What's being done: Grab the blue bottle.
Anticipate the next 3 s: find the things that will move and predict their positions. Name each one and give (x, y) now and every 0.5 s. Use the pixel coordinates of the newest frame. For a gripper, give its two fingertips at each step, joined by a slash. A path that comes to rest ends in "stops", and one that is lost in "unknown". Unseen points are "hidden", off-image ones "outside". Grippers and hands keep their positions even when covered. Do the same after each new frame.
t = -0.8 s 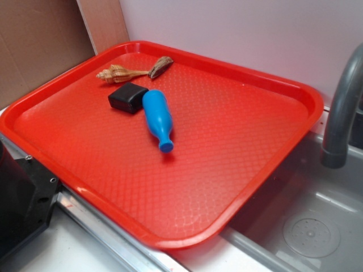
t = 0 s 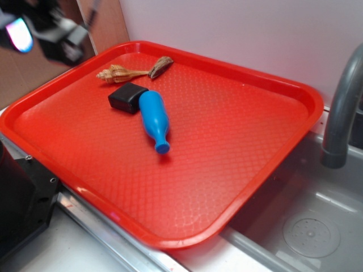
blue bottle: (155, 119) (155, 119) (154, 120) (136, 124) (125, 123) (90, 82) (37, 20)
robot's right gripper: (37, 58)/(75, 69) (97, 104)/(144, 110) (120, 111)/(162, 113) (136, 123)/(178, 127) (139, 127)/(172, 130) (115, 85)/(146, 87) (74, 10)/(97, 9)

